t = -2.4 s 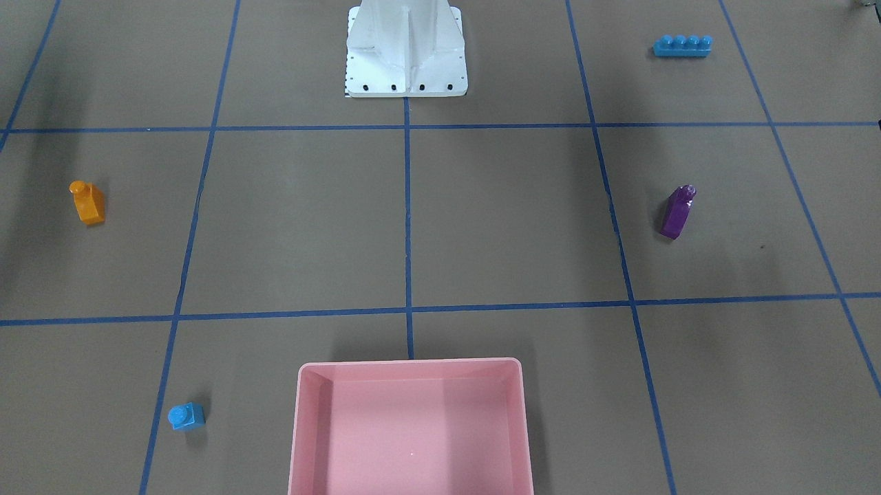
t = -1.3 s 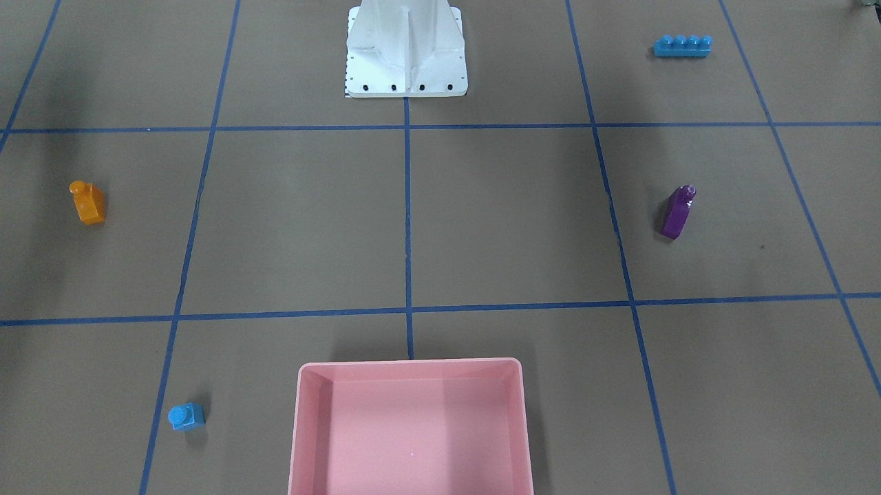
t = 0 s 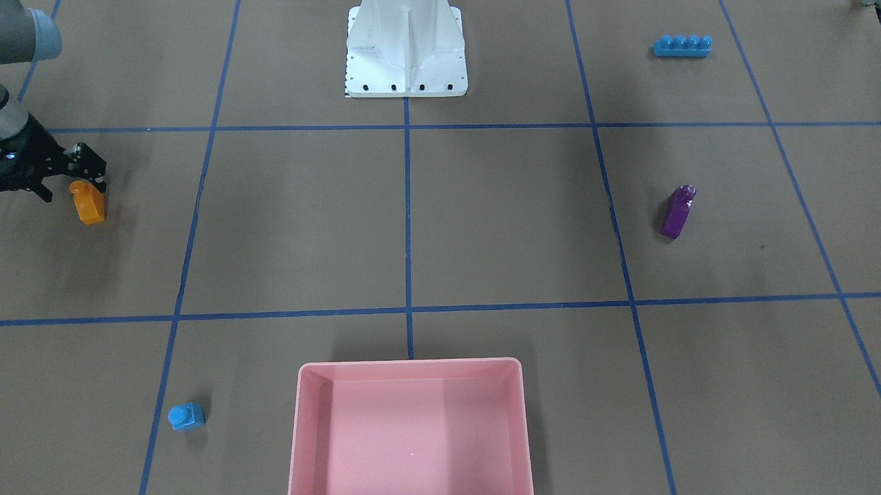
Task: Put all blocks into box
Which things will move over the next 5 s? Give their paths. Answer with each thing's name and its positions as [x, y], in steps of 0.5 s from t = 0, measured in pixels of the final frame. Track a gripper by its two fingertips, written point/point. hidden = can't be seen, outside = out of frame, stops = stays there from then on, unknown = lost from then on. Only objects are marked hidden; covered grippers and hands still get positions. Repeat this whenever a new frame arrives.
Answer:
orange sloped block: [88, 202] [87, 203] [92, 202] [163, 252] [234, 303] [297, 362] [324, 433] [334, 444] [342, 450] stops
robot's right gripper: [103, 192]/[53, 200] [94, 196]/[74, 200] [101, 195]/[82, 199] [139, 229]/[119, 233] [233, 276]/[209, 279] [312, 347]/[286, 349] [336, 416]/[312, 418] [327, 436]/[304, 437] [343, 434]/[286, 437] [360, 433]/[293, 437] [355, 384]/[283, 386]

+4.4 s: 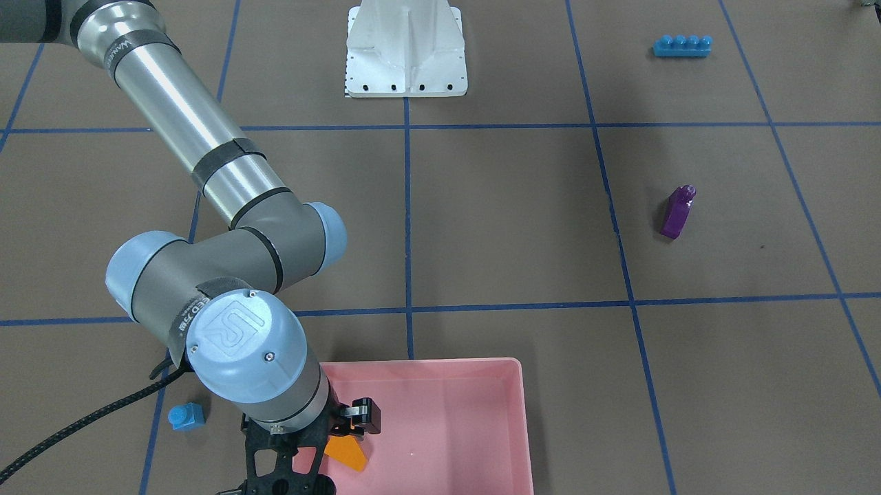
purple block: [677, 212] [677, 212] [677, 212] [677, 212] [677, 212] [677, 212] [676, 210] [649, 223] [582, 258] [521, 297] [502, 367]
robot's left gripper: outside outside [853, 185]/[801, 163] [772, 196]/[725, 175] [725, 199]/[681, 179] [708, 208]/[671, 191] [693, 205]/[676, 198] [673, 198]/[656, 193] [600, 219]/[582, 216] [523, 275]/[503, 275] [496, 354]/[473, 357]
robot's right gripper: [357, 434]/[291, 438] [360, 392]/[288, 394] [283, 318]/[215, 322] [180, 229]/[116, 237] [129, 195]/[69, 202] [123, 194]/[64, 201] [124, 194]/[64, 201] [127, 196]/[68, 204] [136, 199]/[77, 209] [141, 204]/[81, 214] [140, 204]/[81, 215]

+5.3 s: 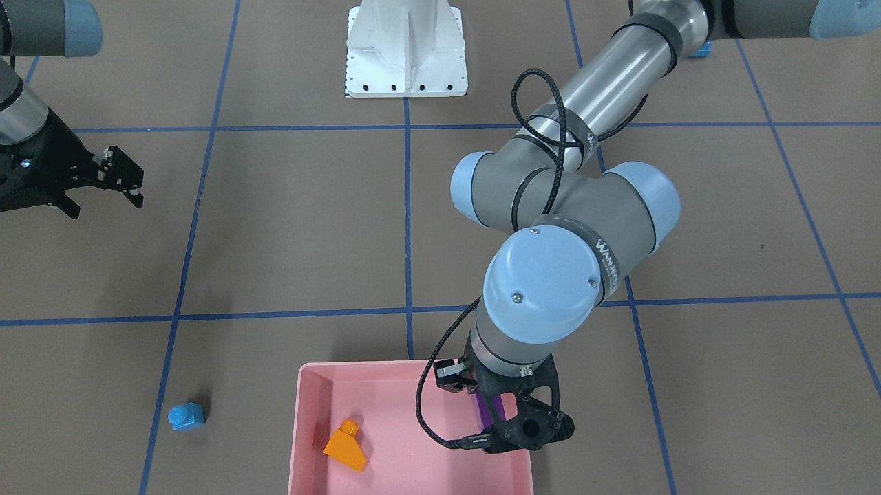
small blue block: [186, 415] [186, 415] [186, 415] [186, 415] [186, 415] [184, 417] [180, 421] [213, 437] hidden hidden hidden
robot's left gripper: [494, 381]/[471, 385] [500, 389]/[463, 395] [507, 374]/[442, 378] [571, 328]/[512, 324] [669, 266]/[617, 251] [713, 230]/[663, 211] stops
robot's right gripper: [140, 205]/[81, 215] [141, 205]/[82, 216] [148, 216]/[89, 227] [171, 272]/[112, 280] [193, 359]/[135, 369] [210, 405]/[156, 415] [192, 418]/[170, 422] [204, 439]/[178, 444] [331, 420]/[305, 419] [443, 400]/[418, 398] [461, 401]/[430, 401]

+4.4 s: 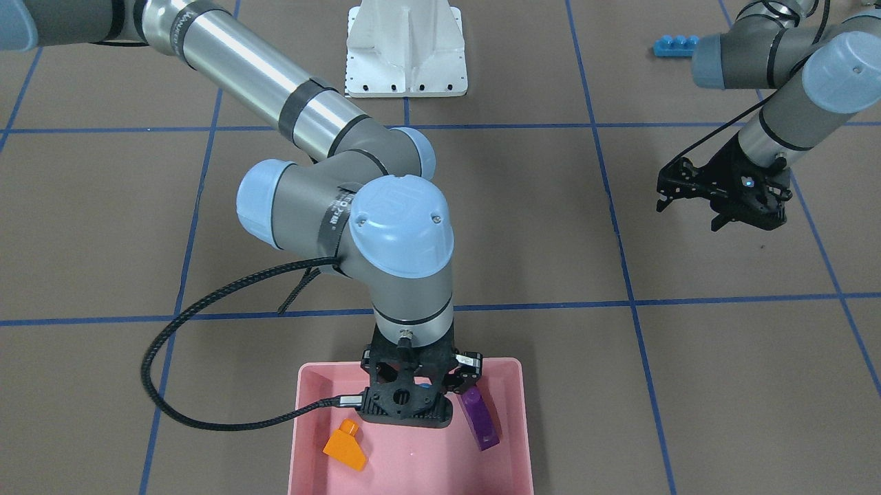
robot's left gripper: [709, 228]/[659, 210] [708, 228]/[658, 211] [709, 228]/[659, 211] [727, 204]/[677, 188] [725, 168]/[678, 149] [713, 138]/[672, 116] [714, 99]/[680, 75] [720, 77]/[692, 50] [706, 67]/[685, 38] [694, 55]/[675, 27] [691, 53]/[673, 27]
robot's right gripper: [437, 400]/[412, 398] [461, 401]/[432, 400] [464, 402]/[414, 402] [463, 363]/[396, 360] [386, 286]/[316, 287] [266, 202]/[196, 206] [172, 140]/[104, 146] [103, 98]/[32, 103] [68, 90]/[0, 99] [54, 90]/outside [53, 92]/outside

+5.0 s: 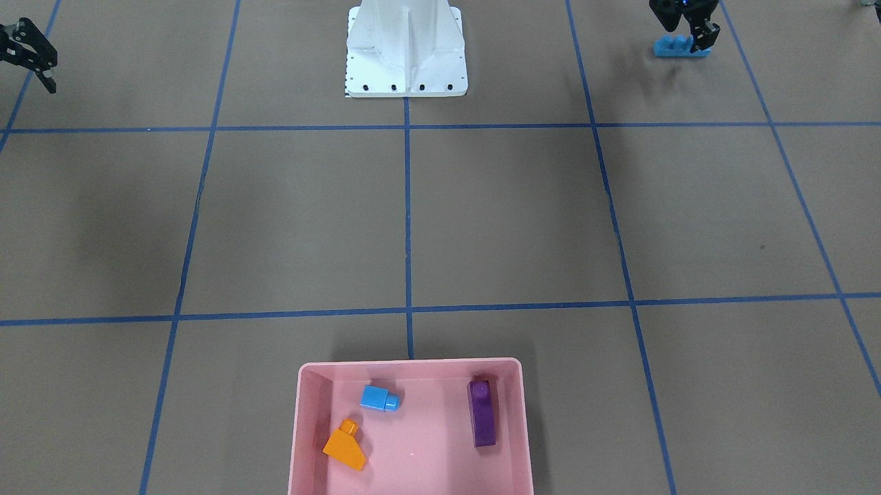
long blue four-stud block: [683, 47] [683, 47] [683, 47] [681, 47] [674, 44] [663, 38] [629, 46] [577, 66] [525, 85] [488, 159] [461, 240]
robot's left gripper: [691, 53]/[673, 27] [692, 54]/[674, 28] [690, 53]/[675, 31] [688, 55]/[673, 32] [683, 55]/[671, 36] [674, 47]/[665, 37] [644, 45]/[633, 36] [581, 63]/[568, 54] [524, 93]/[508, 85] [489, 133]/[469, 128] [458, 247]/[434, 247]
robot's right gripper: [53, 92]/outside [53, 93]/outside [53, 94]/outside [53, 94]/outside [53, 94]/outside [53, 94]/outside [48, 107]/outside [8, 132]/outside outside outside outside

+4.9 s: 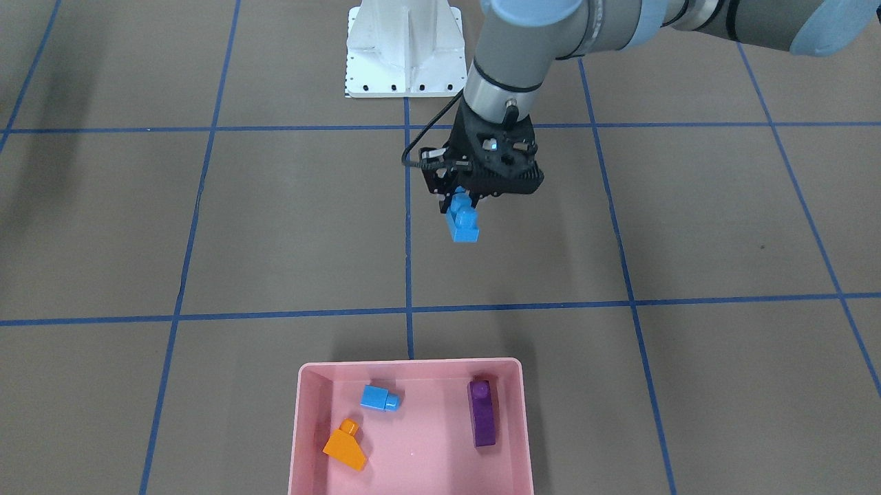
long blue four-stud block: [461, 216] [462, 310] [462, 404] [463, 429] stops
robot's left gripper: [466, 214]/[443, 213] [452, 331]/[426, 336] [466, 403]/[441, 412] [474, 400]/[413, 416] [509, 349]/[443, 351] [677, 268]/[622, 249] [808, 227]/[755, 201] [821, 222]/[767, 195] stops

